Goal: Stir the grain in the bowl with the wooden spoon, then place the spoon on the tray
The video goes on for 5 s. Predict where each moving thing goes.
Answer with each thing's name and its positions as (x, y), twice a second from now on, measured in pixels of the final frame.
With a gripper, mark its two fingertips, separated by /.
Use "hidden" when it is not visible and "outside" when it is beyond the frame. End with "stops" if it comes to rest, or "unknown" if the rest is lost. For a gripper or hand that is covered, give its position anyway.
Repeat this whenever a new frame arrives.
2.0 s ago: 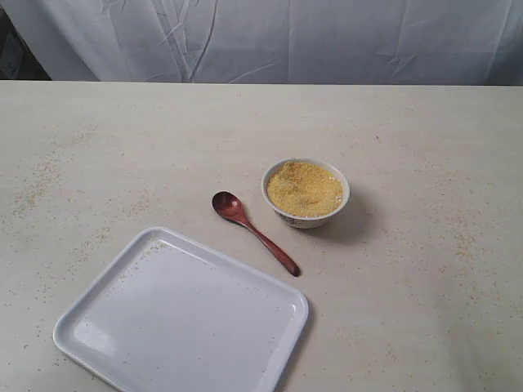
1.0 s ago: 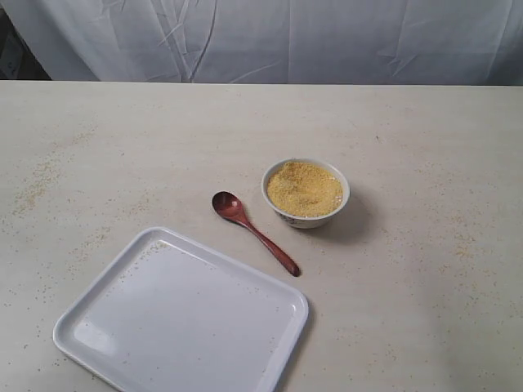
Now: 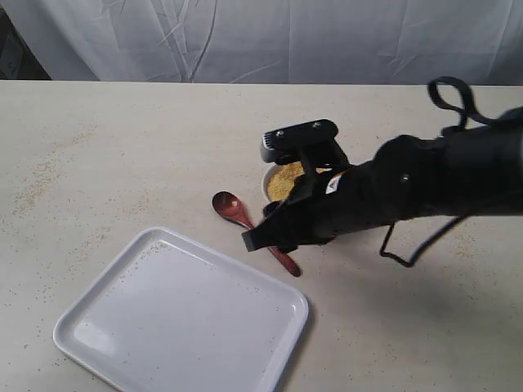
dark red wooden spoon: (253, 231) (253, 231) (253, 231) (253, 231) (235, 180) (388, 123) (360, 167) (342, 179) (346, 170) (349, 162) (349, 157)
white bowl of yellow grain: (306, 193) (308, 185) (311, 181) stops
robot's right gripper: (261, 232)/(292, 219) (238, 244)/(279, 220) (244, 249)/(281, 222) (248, 255)/(281, 228) (241, 194)/(248, 189) (391, 140)/(397, 130) (370, 174)/(373, 165) (351, 192)/(353, 182) (357, 180)/(360, 170) (379, 160)/(381, 149) (359, 166)/(361, 156)

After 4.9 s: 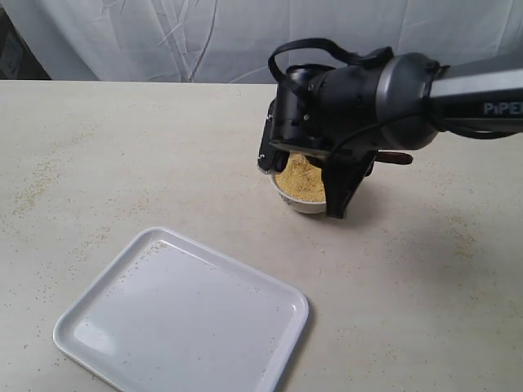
dark red wooden spoon: (351, 155) (344, 167) (342, 167) (346, 164) (350, 160) (353, 159) (345, 169) (341, 167) (349, 152) (338, 149) (335, 155)
robot's right gripper: (361, 163)/(363, 153) (355, 174)/(356, 164) (354, 175)/(354, 164) (371, 153)/(372, 142) (368, 157)/(369, 146) (364, 169)/(365, 159) (359, 179)/(359, 169) (357, 180)/(357, 170) (367, 160)/(367, 149) (361, 144)/(359, 133) (361, 148)/(359, 138)

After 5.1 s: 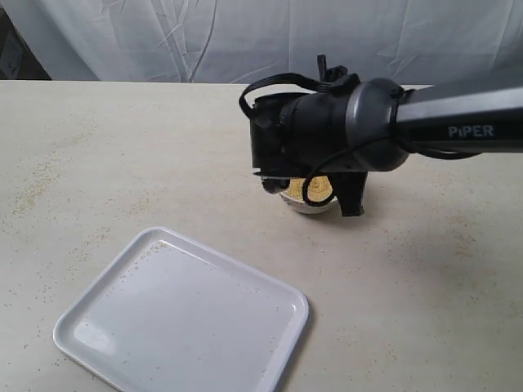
dark red wooden spoon: (335, 157) (279, 203) (223, 249) (192, 282) stops
robot's right gripper: (365, 151)/(364, 140) (284, 159)/(289, 149) (218, 261)/(222, 251) (202, 292)/(206, 282) (173, 214)/(190, 189) (324, 296)/(328, 289) (380, 297)/(385, 291) outside stops

